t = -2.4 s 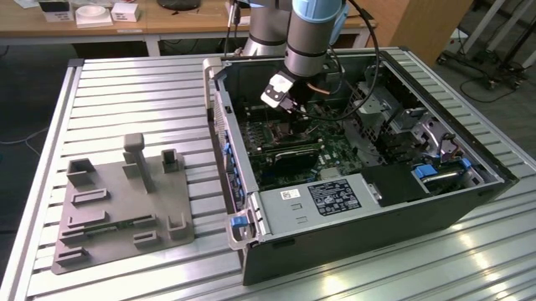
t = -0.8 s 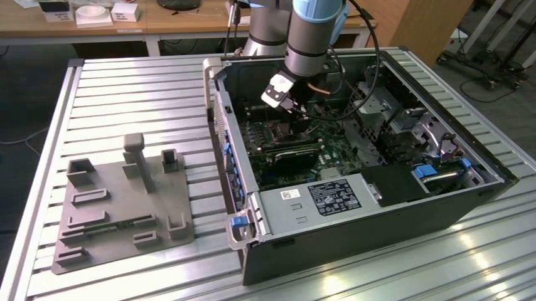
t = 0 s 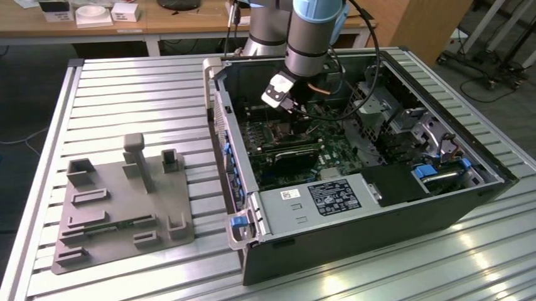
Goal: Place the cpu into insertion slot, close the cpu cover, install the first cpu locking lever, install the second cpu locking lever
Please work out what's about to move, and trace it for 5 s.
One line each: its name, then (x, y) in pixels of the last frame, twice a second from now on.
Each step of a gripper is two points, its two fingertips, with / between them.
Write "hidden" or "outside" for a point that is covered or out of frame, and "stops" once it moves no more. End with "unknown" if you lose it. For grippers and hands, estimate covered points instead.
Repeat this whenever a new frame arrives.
gripper: (293, 139)/(286, 124) (293, 139)/(286, 124) (293, 138)/(286, 124) (293, 137)/(286, 122) (294, 135)/(287, 120) (294, 133)/(287, 119) (292, 126)/(290, 123) stops

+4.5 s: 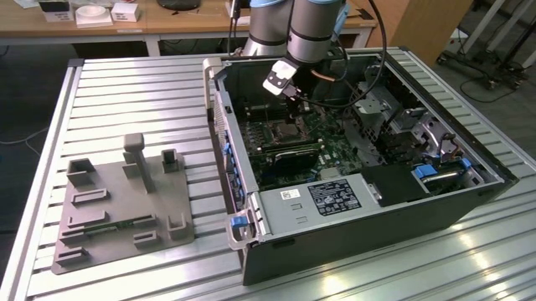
gripper: (291, 124)/(291, 124) (291, 124)/(291, 123) (292, 122)/(292, 122) (292, 120)/(292, 119) (293, 117)/(293, 117) (293, 116)/(293, 116) (297, 116)/(297, 115) (302, 115)/(301, 115) (302, 114)/(302, 114) stops

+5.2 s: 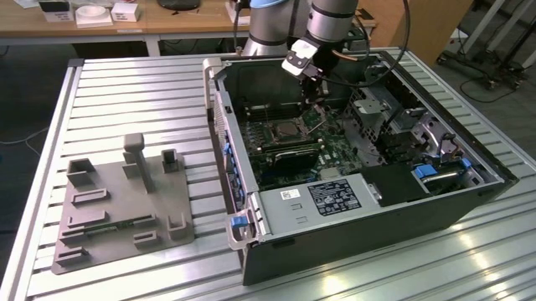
gripper: (306, 111)/(306, 111) (310, 110)/(310, 110) (314, 109)/(314, 109) (316, 109)/(316, 109) (318, 108)/(318, 108) (321, 108)/(321, 108) (324, 107)/(324, 107) (326, 107)/(326, 107) stops

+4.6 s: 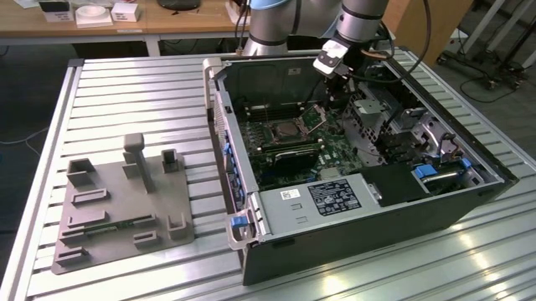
gripper: (329, 107)/(329, 107) (329, 108)/(329, 108) (328, 110)/(328, 110) (328, 112)/(328, 112) (327, 114)/(327, 114) (326, 114)/(326, 114) (325, 114)/(325, 114) (324, 114)/(324, 114) (322, 114)/(322, 114) stops

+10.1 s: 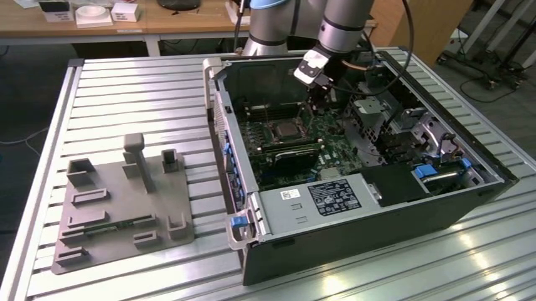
metal cpu socket cover: (305, 115) (304, 115) (303, 115) (302, 115) (302, 115) (295, 121) (287, 130) stops

